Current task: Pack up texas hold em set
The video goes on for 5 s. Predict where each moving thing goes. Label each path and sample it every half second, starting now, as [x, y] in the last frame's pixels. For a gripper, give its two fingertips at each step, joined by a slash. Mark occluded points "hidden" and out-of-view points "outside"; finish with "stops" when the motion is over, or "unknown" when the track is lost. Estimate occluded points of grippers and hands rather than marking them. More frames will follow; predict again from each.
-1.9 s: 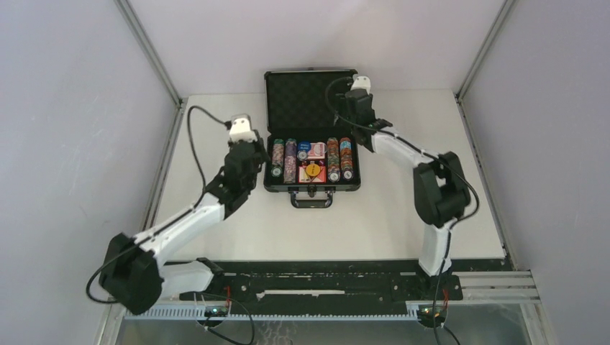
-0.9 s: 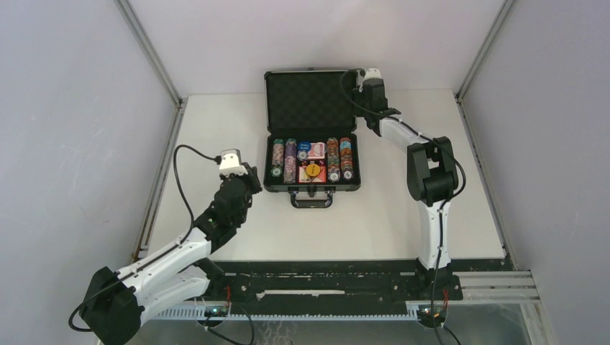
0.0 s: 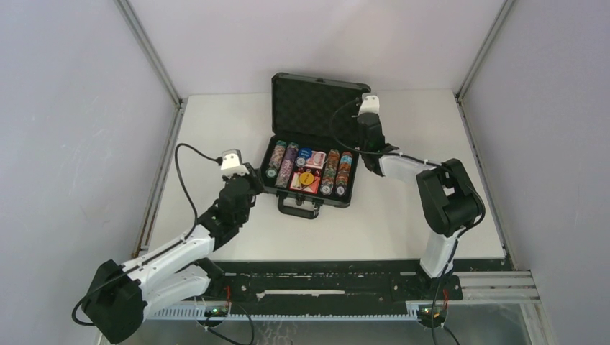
black poker chip case: [314, 146] [311, 151] [302, 158] [290, 169] [283, 179] [286, 174] [290, 166] [293, 159] stops
robot's left gripper: [252, 170]/[258, 169] [253, 178]/[259, 175] [252, 178]/[258, 175] [242, 180]/[247, 176] [230, 186]/[235, 182] [231, 189]/[237, 184] [230, 190]/[236, 186] [231, 190]/[237, 186] [232, 187]/[237, 184] [240, 189]/[245, 187] [242, 190]/[246, 187]
robot's right gripper: [362, 124]/[362, 124] [359, 137]/[359, 137] [348, 150]/[348, 150] [314, 186]/[335, 180] [292, 279]/[304, 260] [296, 234]/[296, 234] [293, 226]/[293, 226] [324, 182]/[324, 182] [311, 143]/[311, 143] [306, 176]/[306, 176] [302, 151]/[302, 151]

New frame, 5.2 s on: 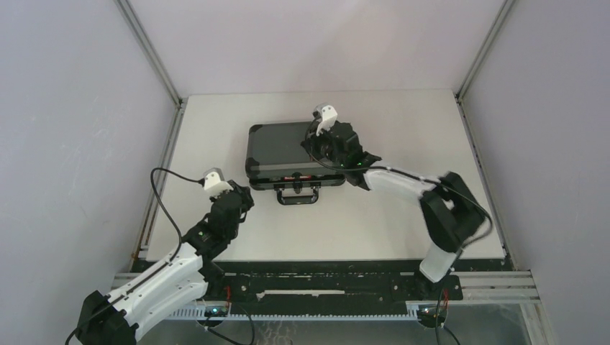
robot's left gripper: [241, 190]/[246, 187] [242, 190]/[247, 187] [245, 190]/[250, 188] [246, 192]/[253, 188] [246, 191]/[252, 188] [247, 187]/[255, 183] [240, 179]/[252, 171] [249, 166]/[260, 158] stops
robot's right gripper: [302, 143]/[302, 143] [301, 152]/[301, 152] [294, 188]/[297, 186] [316, 190]/[316, 190] [314, 175]/[315, 175] [309, 163]/[310, 162] [308, 150]/[309, 150] [308, 151]/[310, 150] [302, 158]/[303, 157] [297, 172]/[298, 172] [297, 181]/[297, 181]

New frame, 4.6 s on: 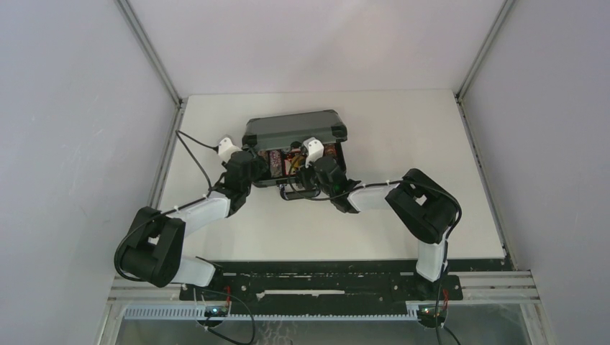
robot's left gripper: [250, 165]/[261, 157] [251, 165]/[261, 157] [252, 174]/[263, 167] [259, 188]/[272, 183] [244, 178]/[257, 171] [268, 125]/[281, 121] [296, 146]/[305, 142] [295, 154]/[303, 149] stops
robot's right gripper: [297, 173]/[297, 173] [300, 194]/[300, 194] [304, 180]/[304, 180] [305, 149]/[305, 149] [300, 149]/[300, 149] [297, 155]/[297, 155] [318, 164]/[318, 164] [309, 190]/[309, 190] [306, 204]/[306, 204] [303, 195]/[303, 195] [299, 185]/[299, 185]

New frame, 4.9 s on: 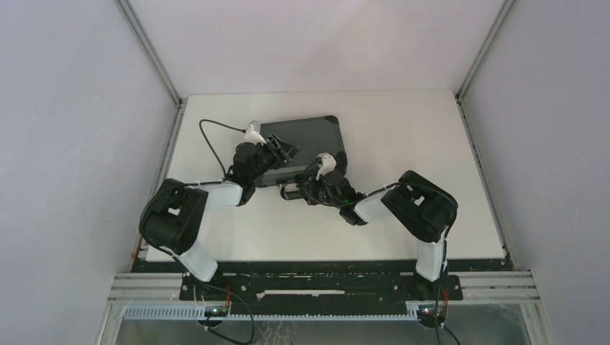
robot's left gripper: [292, 155]/[300, 151] [292, 156]/[300, 151] [285, 160]/[295, 156] [292, 130]/[300, 127] [302, 153]/[307, 148] [301, 160]/[304, 156] [297, 156]/[301, 150] [297, 154]/[301, 148] [297, 156]/[301, 150] [297, 155]/[301, 149] [297, 149]/[301, 144]
robot's right gripper: [299, 190]/[299, 190] [300, 182]/[300, 182] [300, 182]/[300, 182] [301, 182]/[301, 182] [301, 182]/[301, 182] [302, 181]/[302, 181] [307, 175]/[307, 175] [304, 173]/[304, 173] [296, 178]/[296, 178] [304, 183]/[304, 183] [310, 176]/[310, 176]

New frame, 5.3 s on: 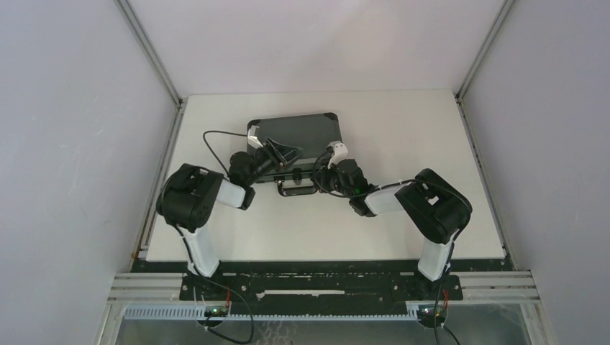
black poker chip case: [295, 150] [295, 150] [294, 148] [292, 146] [292, 146] [292, 146] [293, 142] stops
robot's left gripper: [301, 153]/[304, 149] [296, 162]/[302, 159] [288, 187]/[297, 183] [273, 179]/[283, 175] [270, 180]/[279, 175] [267, 184]/[279, 178] [267, 180]/[280, 174] [270, 178]/[282, 172] [269, 160]/[282, 153] [270, 158]/[285, 150] [272, 158]/[287, 151]
robot's right gripper: [311, 177]/[311, 177] [302, 169]/[302, 169] [303, 170]/[303, 170] [294, 171]/[294, 171] [300, 179]/[300, 179] [298, 171]/[303, 170] [302, 160]/[310, 158] [301, 152]/[309, 150] [300, 148]/[308, 146] [302, 149]/[310, 147] [300, 154]/[308, 151]

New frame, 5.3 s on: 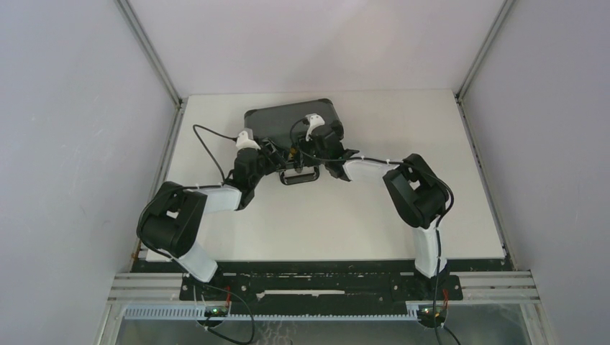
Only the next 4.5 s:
black poker chip case: [294, 136] [294, 136] [294, 136] [294, 137] [294, 137] [295, 137] [301, 144] [309, 161] [313, 170] [314, 171]
robot's left gripper: [273, 157]/[287, 149] [274, 156]/[288, 149] [279, 161]/[292, 154] [283, 142]/[294, 139] [283, 113]/[295, 107] [288, 122]/[299, 116] [287, 127]/[297, 121] [293, 126]/[303, 121] [310, 131]/[319, 128] [340, 142]/[340, 142]
robot's right gripper: [296, 156]/[301, 154] [300, 161]/[300, 161] [308, 180]/[308, 180] [310, 155]/[310, 155] [313, 171]/[324, 169] [311, 165]/[319, 163] [317, 174]/[326, 173] [333, 200]/[333, 200] [327, 214]/[340, 211] [356, 214]/[356, 214]

